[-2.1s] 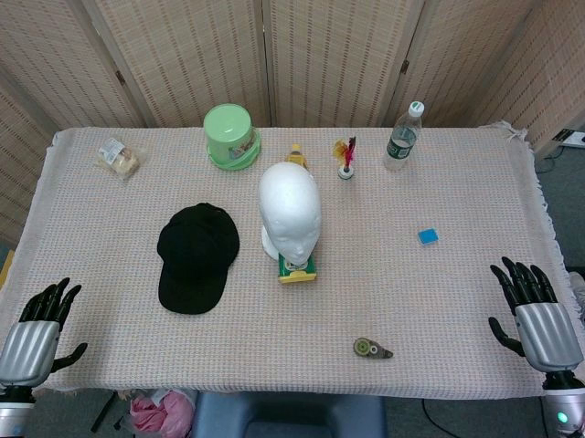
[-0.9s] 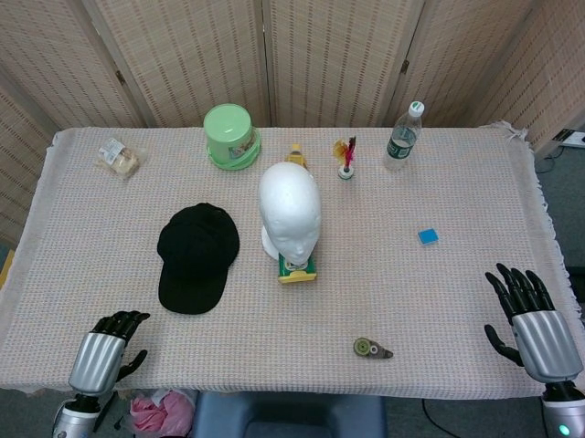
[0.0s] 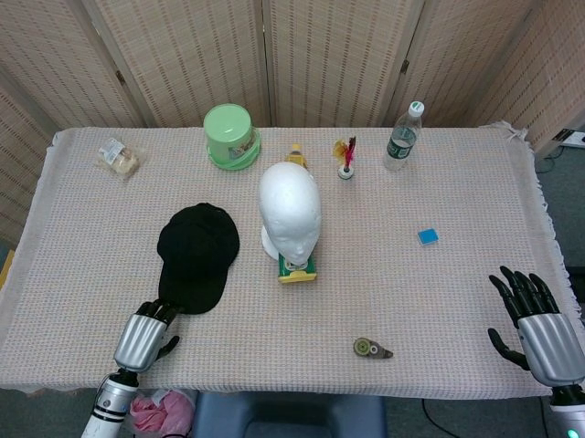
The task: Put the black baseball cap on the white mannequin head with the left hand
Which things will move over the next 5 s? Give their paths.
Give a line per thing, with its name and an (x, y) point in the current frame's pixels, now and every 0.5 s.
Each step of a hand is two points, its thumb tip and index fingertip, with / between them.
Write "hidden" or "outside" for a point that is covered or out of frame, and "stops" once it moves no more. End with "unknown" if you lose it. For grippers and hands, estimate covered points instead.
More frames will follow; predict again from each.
black baseball cap: (197, 257) (197, 257) (197, 257) (197, 257) (197, 257) (197, 257) (197, 257) (197, 257) (196, 257) (188, 251) (180, 242)
left robot hand: (177, 337)/(181, 308) (180, 327)/(183, 298) (183, 322)/(185, 294) (180, 317)/(181, 289) (180, 316)/(181, 286) (184, 312)/(185, 287) (190, 310)/(195, 290) (191, 307)/(195, 289) (190, 305)/(193, 288) (181, 299)/(181, 283) (164, 288)/(164, 274)

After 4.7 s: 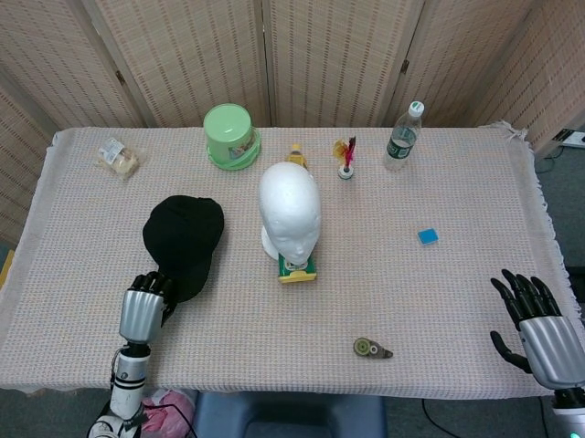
black baseball cap: (182, 245) (179, 238) (171, 235) (148, 224) (135, 196) (146, 163) (185, 144) (234, 138) (270, 144) (296, 153) (295, 170)
left robot hand: (174, 295)/(173, 279) (156, 283)/(156, 270) (141, 275)/(141, 261) (118, 260)/(115, 245) (103, 236)/(98, 220) (118, 203)/(113, 187) (154, 182)/(149, 165) (209, 173)/(210, 157) (252, 173)/(256, 157) (284, 178)/(289, 163) (284, 199)/(289, 184)
right robot hand: (493, 331)/(492, 278) (493, 334)/(492, 281) (494, 336)/(494, 283) (494, 336)/(494, 283) (496, 336)/(497, 282) (500, 334)/(502, 280) (505, 332)/(509, 278) (509, 330)/(513, 276) (517, 328)/(523, 273) (522, 327)/(529, 272) (521, 332)/(526, 276)

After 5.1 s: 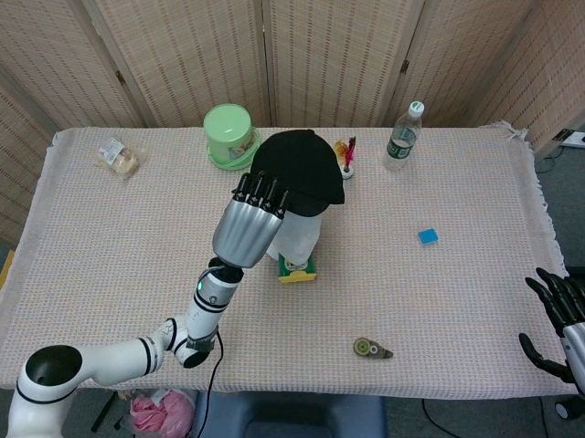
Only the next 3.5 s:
black baseball cap: (293, 174) (285, 195) (286, 208) (289, 216) stops
left robot hand: (282, 205)/(288, 191) (274, 234)/(278, 221) (275, 246)/(280, 234) (277, 261)/(282, 249) (276, 262)/(283, 247) (261, 261)/(267, 241) (232, 260)/(237, 236) (189, 259)/(192, 219)

